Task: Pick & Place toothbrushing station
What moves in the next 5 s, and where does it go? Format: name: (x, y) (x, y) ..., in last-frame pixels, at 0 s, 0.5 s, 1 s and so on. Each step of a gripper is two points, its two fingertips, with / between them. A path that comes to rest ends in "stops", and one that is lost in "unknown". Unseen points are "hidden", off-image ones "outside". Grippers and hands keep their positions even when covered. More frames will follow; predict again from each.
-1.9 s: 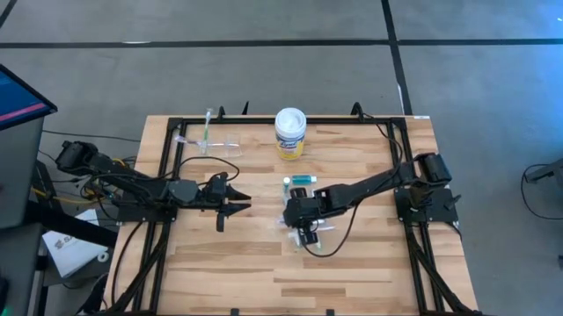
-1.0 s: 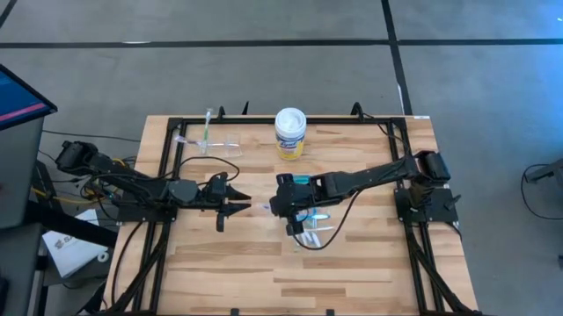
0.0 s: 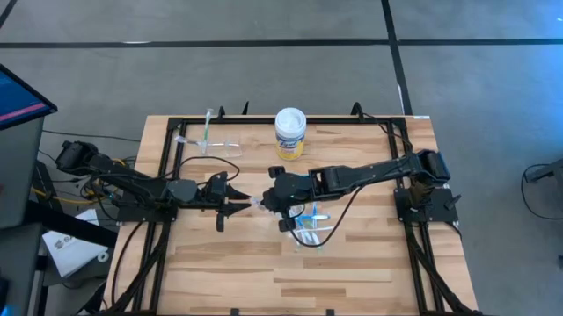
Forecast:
purple and white toothbrush: (267, 209) (263, 205) (258, 200) (256, 191) (254, 183) (238, 157) (227, 137) (226, 134) (228, 135) stops
robot's left gripper: (251, 198)/(251, 204) (251, 195)/(251, 204) (251, 194)/(251, 195) (251, 192)/(251, 192) (248, 179)/(248, 179) (230, 153)/(230, 153) (221, 133)/(221, 133) (223, 131)/(223, 131) (226, 135)/(226, 135) (228, 138)/(228, 138) (224, 135)/(227, 137)

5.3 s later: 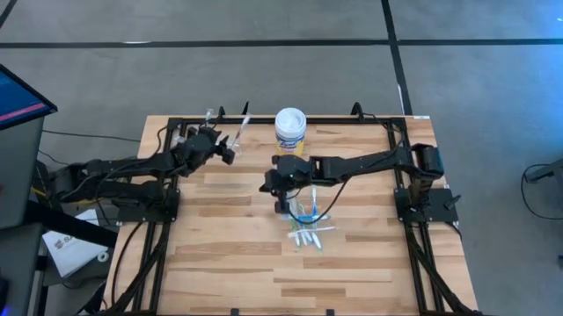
robot's left gripper: (221, 132)/(227, 136) (227, 140)/(232, 144) (229, 150)/(234, 155) (235, 162)/(239, 168) (237, 170)/(240, 177) stops
robot's right gripper: (260, 191)/(260, 190) (265, 184)/(265, 179) (277, 178)/(277, 173) (283, 182)/(283, 177) (285, 182)/(285, 178) (285, 181)/(285, 177) (284, 180)/(284, 175) (284, 180)/(285, 176) (284, 184)/(284, 179) (283, 184)/(283, 176) (284, 183)/(285, 174)

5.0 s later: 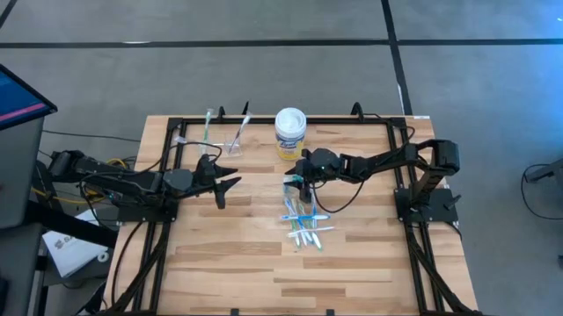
small teal mouthwash bottle: (286, 187) (286, 187) (285, 186) (280, 183) (269, 179) (257, 176) (255, 185) (255, 190) (255, 195) (254, 200) (254, 202)
robot's left gripper: (238, 170)/(241, 177) (238, 170)/(241, 177) (238, 170)/(241, 177) (238, 170)/(241, 177) (238, 170)/(241, 177) (239, 173)/(242, 180) (243, 179)/(244, 186) (250, 184)/(251, 192) (254, 192)/(252, 200) (256, 200)/(253, 208) (255, 204)/(253, 209)
robot's right gripper: (284, 183)/(285, 174) (283, 185)/(283, 177) (282, 183)/(283, 178) (277, 180)/(277, 175) (265, 178)/(265, 173) (253, 177)/(252, 171) (251, 185)/(250, 180) (251, 192)/(250, 186) (252, 196)/(250, 191) stops

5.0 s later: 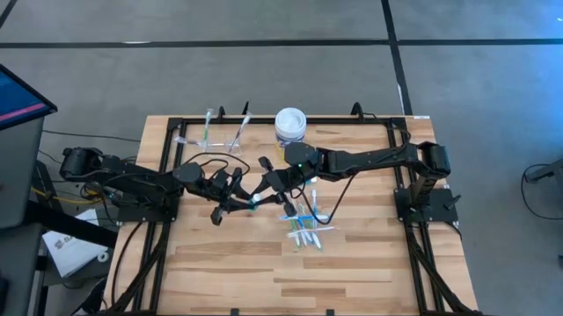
small teal mouthwash bottle: (254, 202) (254, 201) (257, 194) (256, 192) (251, 177) (236, 160) (218, 147) (209, 140) (207, 133) (207, 131) (208, 139)
robot's left gripper: (255, 204)/(253, 209) (256, 202)/(254, 206) (257, 197)/(256, 201) (257, 196)/(256, 200) (252, 174)/(252, 178) (233, 155)/(235, 157) (216, 147)/(219, 149) (207, 141)/(210, 142) (207, 135)/(210, 136) (210, 129)/(214, 130) (205, 141)/(208, 142)
robot's right gripper: (252, 199)/(250, 193) (254, 197)/(250, 190) (258, 188)/(256, 181) (266, 182)/(263, 175) (271, 185)/(269, 178) stops

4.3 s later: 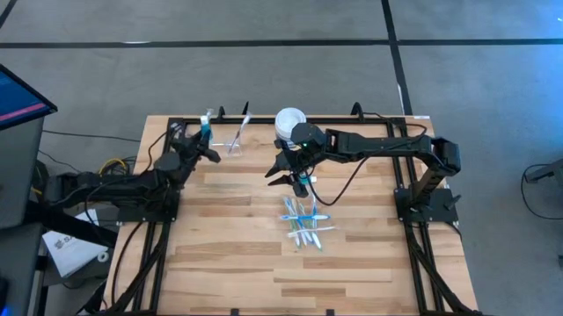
small teal mouthwash bottle: (206, 128) (208, 136) (209, 144) (210, 145) (211, 141) (211, 138) (213, 136) stops
robot's left gripper: (205, 129)/(209, 130) (206, 135)/(210, 136) (210, 148)/(213, 149) (210, 145)/(214, 146) (210, 141)/(213, 141) (211, 139)/(214, 140) (211, 137)/(215, 138) (214, 139)/(218, 140) stops

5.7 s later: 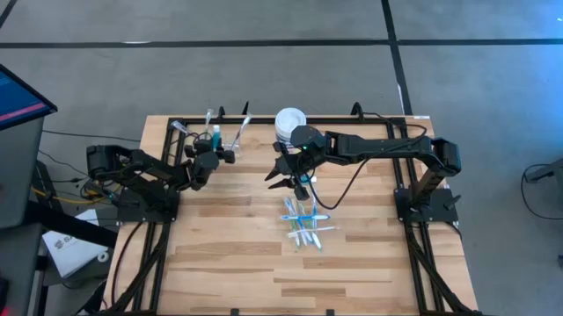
robot's left gripper: (214, 139)/(220, 139) (214, 139)/(221, 139) (214, 138)/(222, 139) (213, 137)/(223, 138) (218, 133)/(227, 135) (234, 150)/(241, 155) (244, 169)/(248, 176) (245, 176)/(249, 184) stops
robot's right gripper: (268, 188)/(265, 181) (268, 188)/(265, 181) (268, 188)/(265, 181) (268, 188)/(265, 181) (269, 191)/(266, 184) (284, 205)/(281, 199) (294, 198)/(293, 191) (309, 182)/(309, 177) stops

